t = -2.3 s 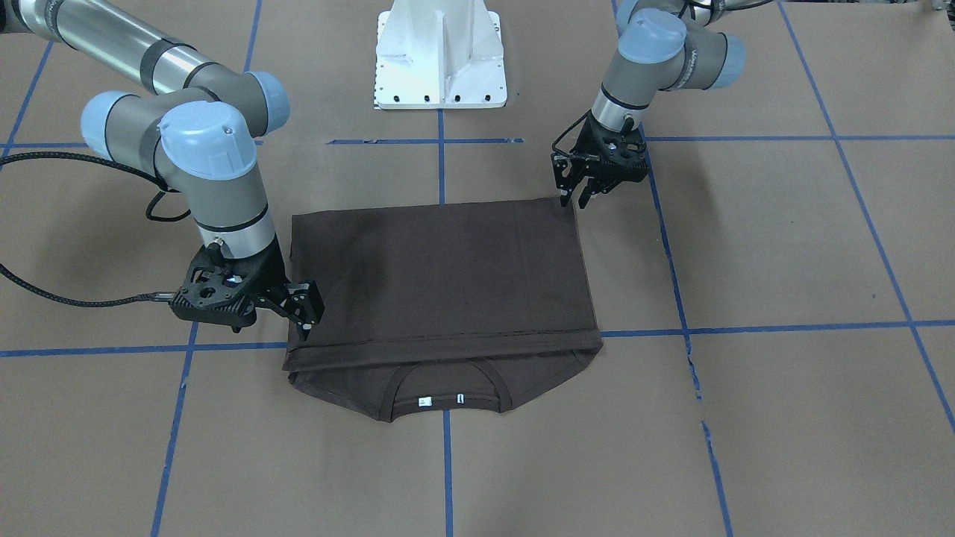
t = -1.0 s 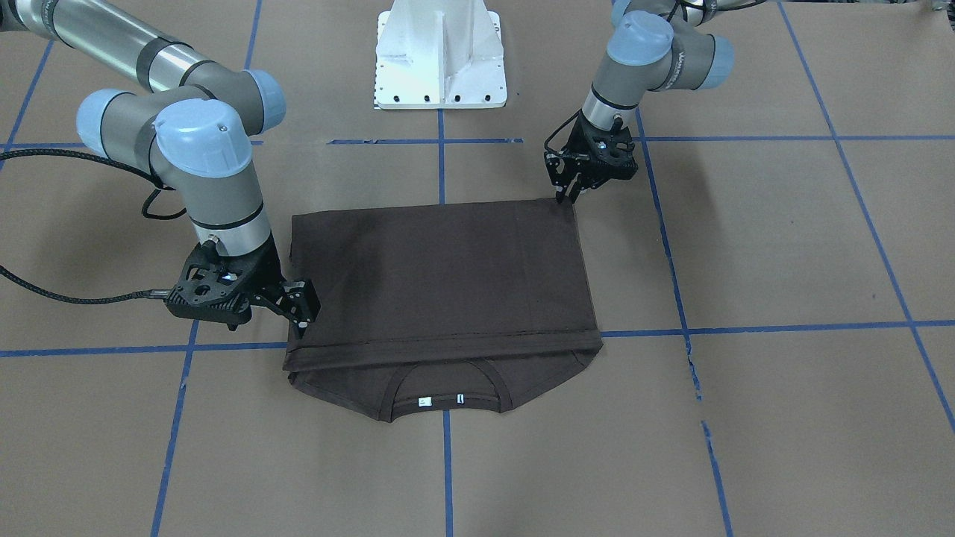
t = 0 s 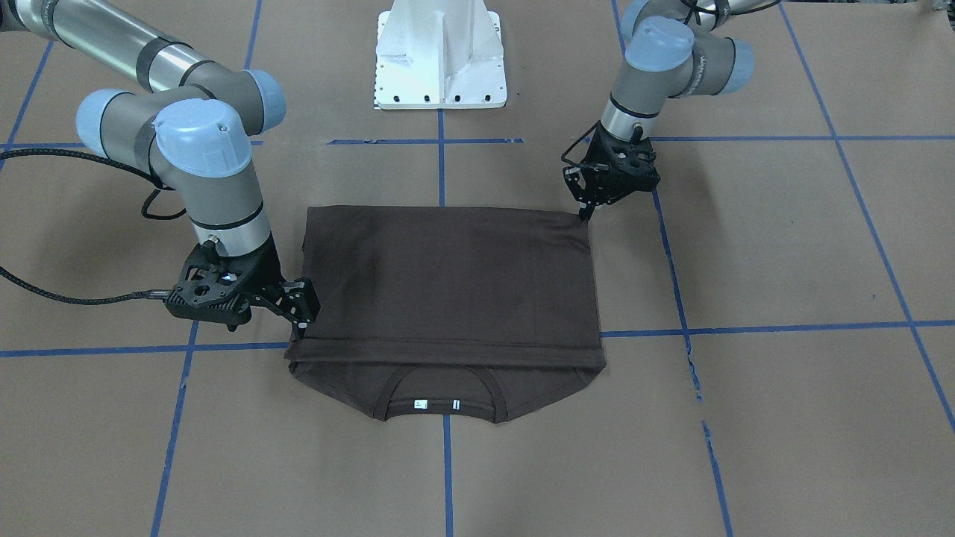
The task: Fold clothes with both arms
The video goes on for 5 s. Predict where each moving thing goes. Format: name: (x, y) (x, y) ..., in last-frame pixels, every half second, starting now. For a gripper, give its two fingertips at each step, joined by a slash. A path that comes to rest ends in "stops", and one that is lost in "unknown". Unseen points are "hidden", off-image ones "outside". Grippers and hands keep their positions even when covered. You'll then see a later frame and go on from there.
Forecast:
dark brown T-shirt: (449, 304) (483, 334) (506, 355) (522, 373) (536, 386) stops
robot's left gripper: (584, 218)/(583, 218) (650, 296)/(649, 296) (690, 422)/(689, 422) (724, 447)/(704, 444) (737, 417)/(677, 402) (740, 408)/(680, 393) stops
robot's right gripper: (299, 334)/(239, 327) (299, 335)/(239, 327) (302, 333)/(241, 326) (315, 326)/(255, 318) (367, 318)/(319, 305) (393, 306)/(357, 296) (402, 309)/(376, 302) (413, 306)/(388, 300) (412, 305)/(388, 299) (410, 305)/(388, 299) (398, 302)/(397, 301)

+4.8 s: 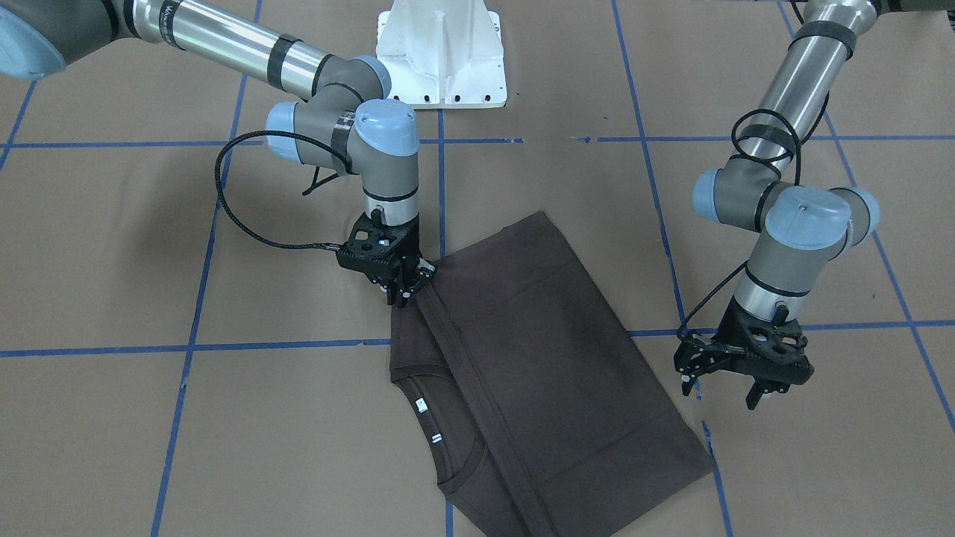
dark brown T-shirt: (536, 386) (534, 385) (487, 338) (447, 295) (437, 276) stops
robot's left gripper: (745, 404)/(686, 391) (741, 403)/(682, 389) (733, 400)/(675, 386) (731, 400)/(673, 385) (729, 399)/(671, 385) (727, 399)/(669, 384) (726, 398)/(668, 383) (725, 397)/(668, 383) stops
robot's right gripper: (406, 304)/(391, 300) (396, 299)/(396, 299) (387, 245)/(386, 245) (356, 175)/(356, 175) (359, 158)/(346, 157) (373, 152)/(332, 154) (385, 144)/(350, 149) (385, 140)/(361, 145) (377, 142)/(376, 143) (361, 146)/(360, 146) (362, 135)/(361, 135)

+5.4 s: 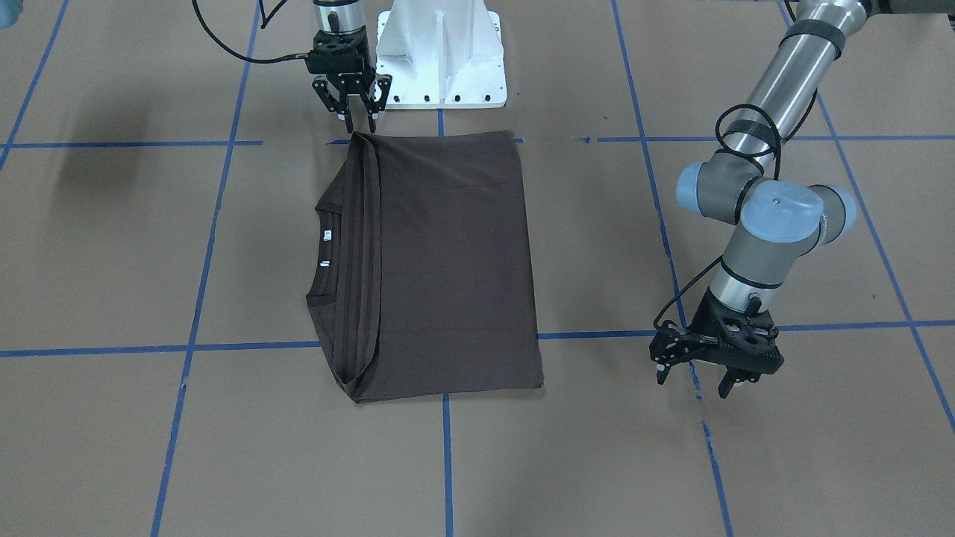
robot's left gripper: (717, 393)/(660, 380) (715, 393)/(659, 379) (716, 393)/(659, 379) (715, 392)/(658, 379) (715, 392)/(658, 379) (715, 392)/(658, 379) (691, 377)/(636, 362) (614, 259)/(567, 243) (556, 159)/(515, 153) (521, 134)/(502, 135) (514, 134)/(495, 134)
robot's right gripper: (374, 128)/(349, 129) (374, 132)/(326, 139) (382, 147)/(336, 153) (375, 152)/(328, 156) (358, 157)/(310, 158) (336, 166)/(286, 167) (342, 159)/(290, 161) (370, 141)/(320, 144) stops

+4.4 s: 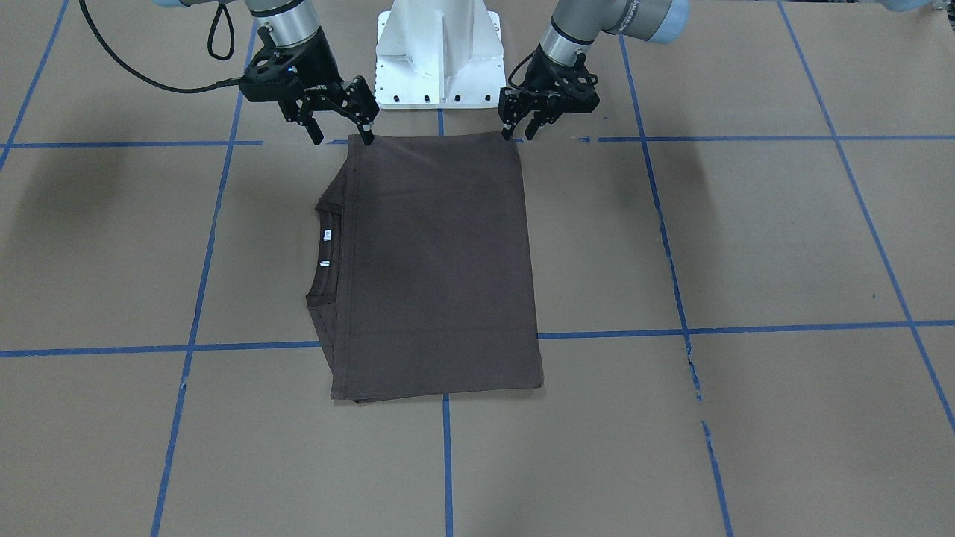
robot's left gripper: (531, 139)/(504, 138) (515, 133)/(496, 134) (513, 135)/(496, 136) (511, 137)/(494, 138) (510, 139)/(495, 139) (504, 140)/(503, 140) (501, 136)/(500, 136) (493, 133)/(492, 133) stops
robot's right gripper: (369, 143)/(322, 143) (368, 143)/(322, 143) (367, 144)/(321, 144) (366, 146)/(319, 145) (364, 147)/(318, 146) (362, 151)/(315, 149) (363, 154)/(330, 147) (373, 158)/(339, 147) (368, 168)/(338, 158) (371, 173)/(343, 163) (371, 175)/(343, 165)

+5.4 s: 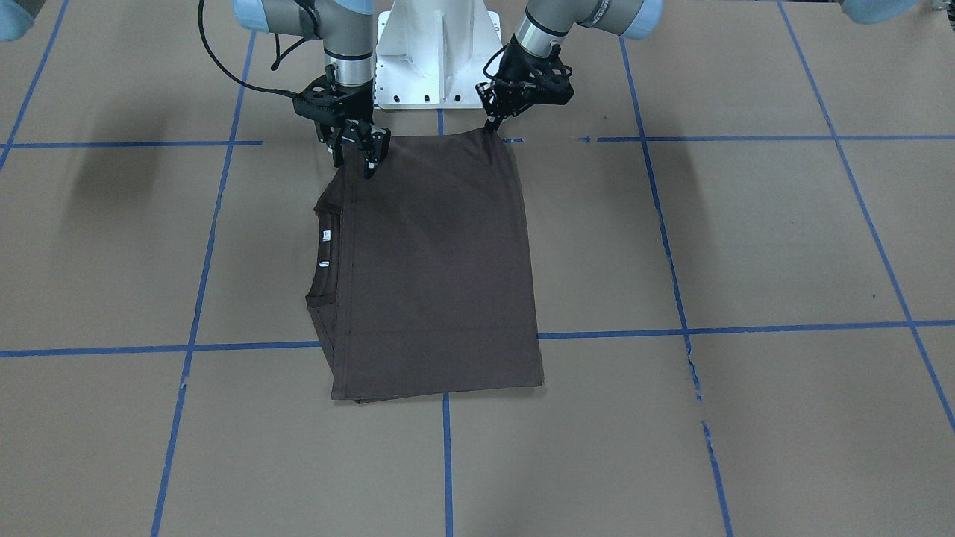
dark brown T-shirt: (430, 268) (430, 268) (430, 267) (427, 247) (426, 233) (426, 221) (425, 209) (423, 230) (422, 238) stops
robot's left gripper: (491, 132)/(490, 131) (491, 131)/(490, 131) (491, 132)/(490, 132) (489, 116)/(488, 116) (504, 40)/(503, 40) (503, 73)/(502, 73) (516, 141)/(515, 141) (513, 211)/(512, 211) (524, 237)/(523, 237) (525, 256)/(521, 256) (564, 268)/(514, 261)
robot's right gripper: (368, 176)/(339, 166) (367, 175)/(340, 165) (359, 172)/(352, 169) (362, 155)/(360, 155) (356, 81)/(354, 80) (353, 97)/(351, 97) (356, 145)/(354, 144) (362, 204)/(360, 203) (354, 218)/(352, 217) (352, 227)/(341, 223) (385, 226)/(338, 213)

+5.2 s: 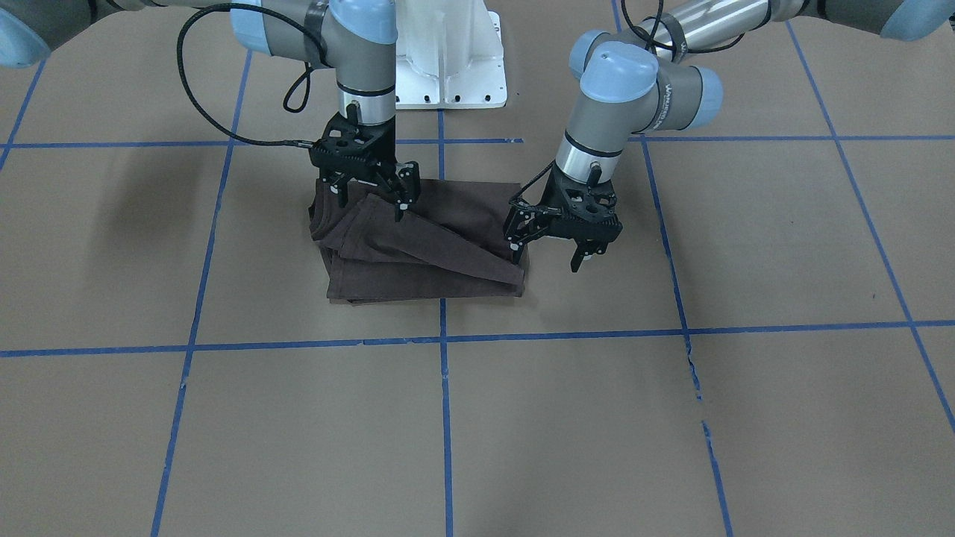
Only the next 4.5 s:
robot's right gripper: (401, 214)/(351, 203) (413, 205)/(363, 199) (400, 214)/(351, 209) (371, 250)/(318, 246) (351, 308)/(292, 303) (393, 267)/(336, 262) (401, 234)/(353, 230) (385, 232)/(345, 227) stops

